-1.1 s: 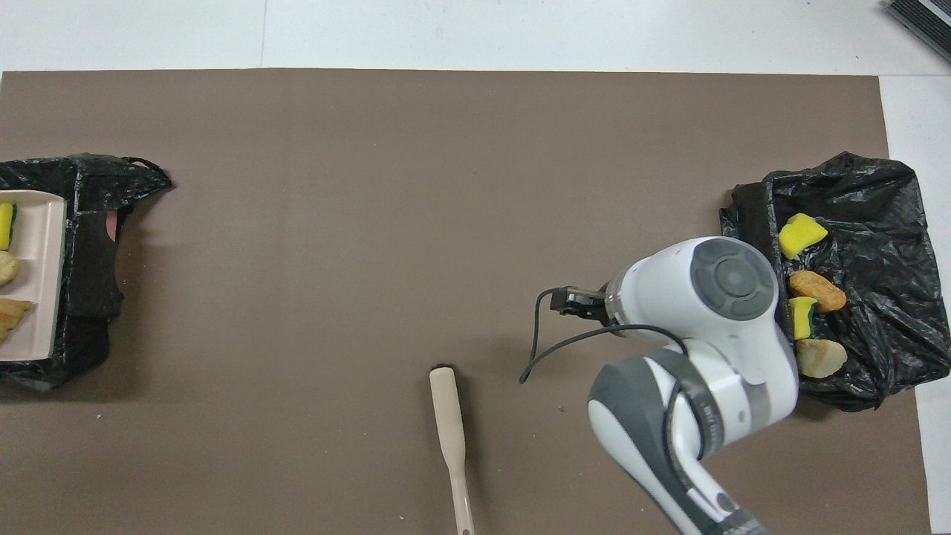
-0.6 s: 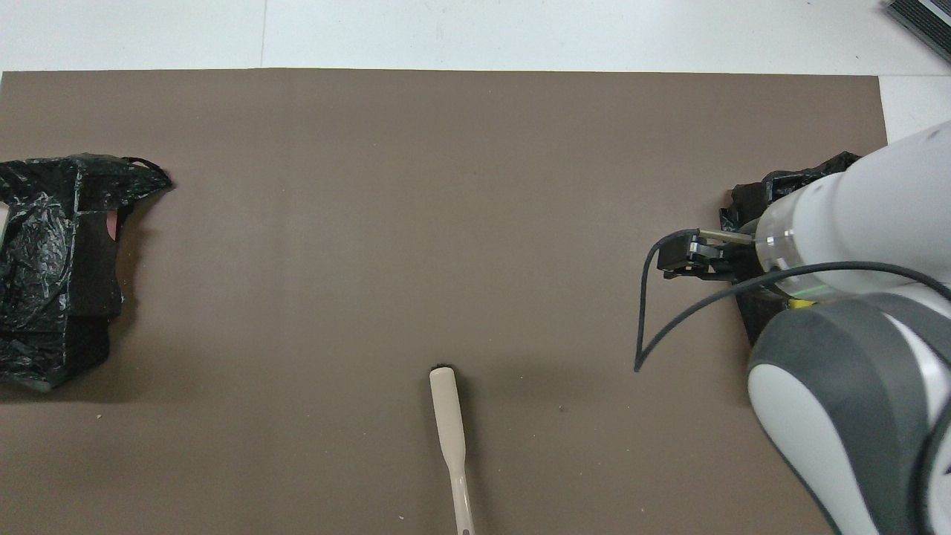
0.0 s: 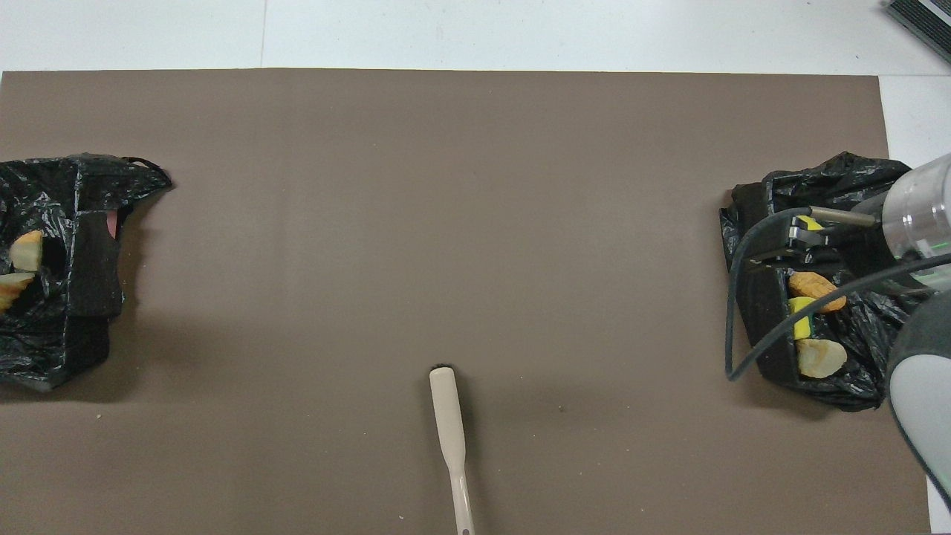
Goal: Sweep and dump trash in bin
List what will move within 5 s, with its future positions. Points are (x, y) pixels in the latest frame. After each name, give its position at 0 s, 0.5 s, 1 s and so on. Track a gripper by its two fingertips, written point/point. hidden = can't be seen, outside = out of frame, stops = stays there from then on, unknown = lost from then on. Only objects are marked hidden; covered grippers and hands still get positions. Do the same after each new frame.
beige dustpan: hidden hidden (15, 242) (64, 224) (164, 199) (283, 197) (372, 211) (411, 215) (422, 217) stops
striped bread roll: (27, 250) (45, 256) (48, 257) hidden hidden hidden (48, 257) (48, 257) (48, 257) hidden hidden
robot's left gripper: outside outside outside outside (79, 280)/(59, 266) (245, 292)/(222, 285) (384, 303)/(363, 303) (430, 294)/(412, 297) (447, 293)/(421, 296) (411, 249)/(354, 259) (289, 205)/(224, 212)
robot's right gripper: (841, 281)/(753, 262) (843, 281)/(755, 262) (868, 280)/(779, 258) stops

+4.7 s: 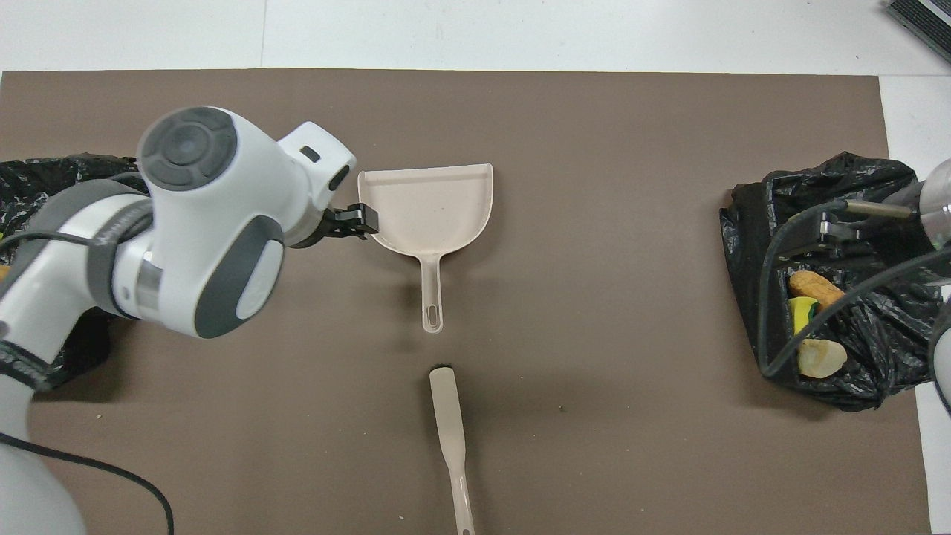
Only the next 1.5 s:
robot's left gripper: (358, 230)/(296, 237) (232, 201)/(164, 203) (143, 229)/(68, 227) (128, 260)/(50, 257)

